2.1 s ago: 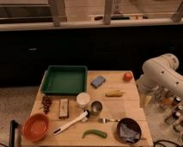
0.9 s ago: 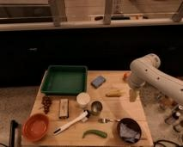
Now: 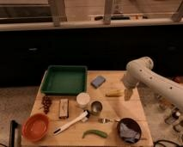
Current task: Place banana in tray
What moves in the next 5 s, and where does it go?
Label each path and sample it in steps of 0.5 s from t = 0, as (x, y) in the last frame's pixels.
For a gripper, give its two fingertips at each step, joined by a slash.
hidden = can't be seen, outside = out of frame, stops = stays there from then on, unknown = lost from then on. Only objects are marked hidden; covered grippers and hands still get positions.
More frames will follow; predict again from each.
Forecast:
robot's right gripper: (126, 100)/(122, 83) (123, 100)/(119, 84) (123, 101)/(119, 85) (125, 103)/(120, 87) (126, 103)/(121, 87) (127, 104)/(122, 88) (128, 104)/(122, 88) (128, 105)/(123, 89) (129, 105)/(123, 89) (129, 105)/(123, 89) (129, 104)/(124, 90)

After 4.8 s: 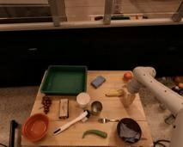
robot's right gripper: (129, 105)/(124, 89) (129, 102)/(126, 93) (130, 99)/(128, 94) (130, 95)/(128, 92) (129, 100)/(124, 88) (126, 101)/(121, 85) (124, 101)/(119, 85) (121, 103)/(117, 87) (117, 100)/(115, 93) (118, 96)/(118, 95) (120, 93)/(119, 92)

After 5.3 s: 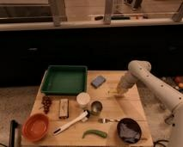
yellow banana: (118, 92) (113, 89) (108, 87) (103, 86) (98, 85) (93, 84) (90, 83) (89, 83) (88, 83) (87, 82) (86, 82)
robot's right gripper: (119, 93)/(119, 92) (115, 90)/(114, 89) (108, 88)/(107, 87) (101, 87)/(101, 86) (97, 87)/(97, 86) (94, 86)/(94, 85) (91, 85)/(90, 84) (89, 84)/(88, 83) (87, 83)/(87, 82) stops

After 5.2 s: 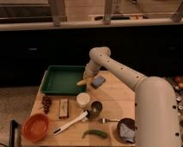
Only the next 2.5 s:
yellow banana: (85, 82) (85, 82) (86, 82) (86, 82) (84, 81) (78, 79)
robot's right gripper: (86, 83)/(86, 82) (86, 83)/(86, 82) (87, 83)/(86, 82) (87, 83)/(87, 82) (85, 82)/(84, 81) (78, 80)/(78, 79)

